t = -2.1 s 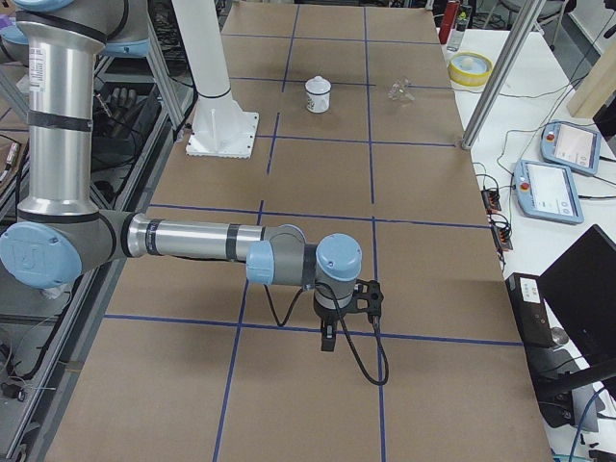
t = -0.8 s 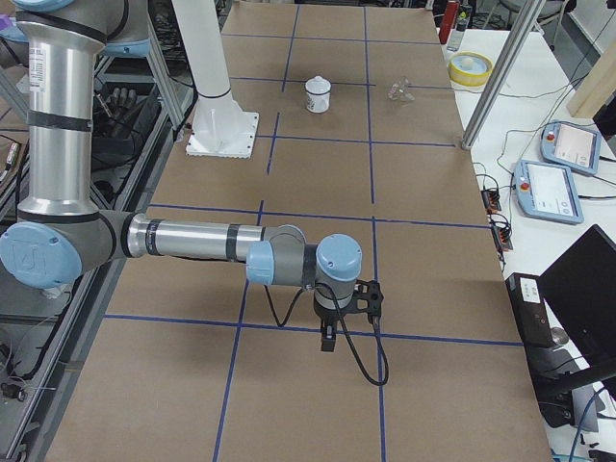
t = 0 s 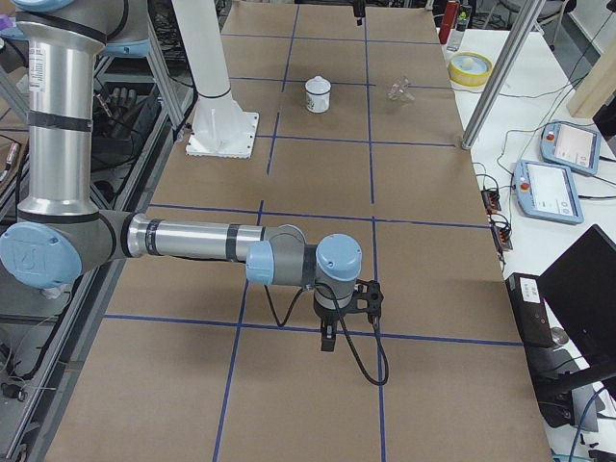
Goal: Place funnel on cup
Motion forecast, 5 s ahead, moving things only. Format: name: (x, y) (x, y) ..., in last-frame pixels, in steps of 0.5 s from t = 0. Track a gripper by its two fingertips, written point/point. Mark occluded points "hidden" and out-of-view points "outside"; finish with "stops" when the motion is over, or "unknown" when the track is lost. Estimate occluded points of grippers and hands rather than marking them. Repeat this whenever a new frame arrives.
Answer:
white lid with knob: (318, 84) (318, 84) (318, 84) (318, 84) (318, 84) (318, 84) (318, 84) (316, 77) (314, 71) (311, 67) (308, 78)
robot's left gripper: (361, 22)/(358, 30) (333, 55)/(333, 62) (312, 73)/(315, 82) (314, 74)/(317, 84) (315, 77)/(317, 88) (315, 79)/(317, 88) (317, 82)/(318, 85) (322, 74)/(323, 78) (319, 53)/(319, 57) (309, 64)/(308, 68) (305, 81)/(304, 84)

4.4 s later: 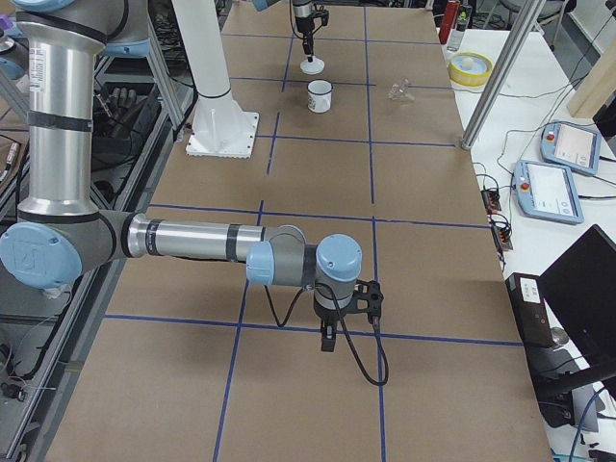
white lid with knob: (312, 65) (308, 76) (305, 87) stops
robot's left gripper: (311, 62)/(310, 65) (305, 80)/(305, 83) (304, 83)/(304, 86) (304, 80)/(303, 87) (317, 66)/(317, 73) (342, 64)/(351, 64) (368, 85)/(381, 77) (383, 91)/(397, 82) (396, 90)/(410, 81) (403, 87)/(415, 79) (412, 82)/(412, 82)

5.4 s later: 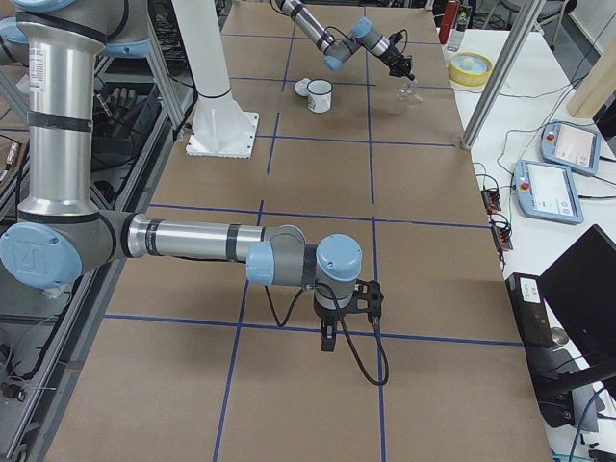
clear funnel: (409, 91) (409, 91) (410, 91) (412, 88) (414, 85) (415, 76) (384, 64) (344, 54) (323, 68) (312, 78) (315, 82)
robot's left gripper: (411, 82)/(412, 82) (404, 85)/(416, 78) (404, 88)/(416, 81) (411, 87)/(418, 83) (418, 82)/(419, 81) (422, 70)/(423, 70) (400, 58)/(401, 58) (350, 57)/(350, 57) (314, 79)/(314, 80) (313, 91)/(313, 92) (316, 96)/(316, 97)

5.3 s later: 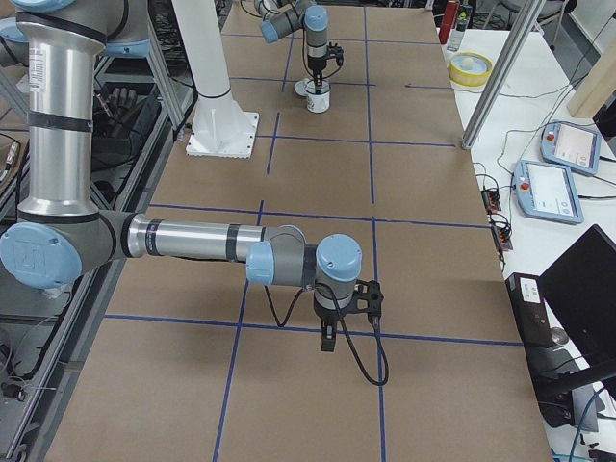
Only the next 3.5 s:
robot's left gripper: (317, 96)/(317, 97) (317, 93)/(317, 97) (329, 69)/(329, 80) (351, 29)/(346, 38) outside/(345, 2) outside stops

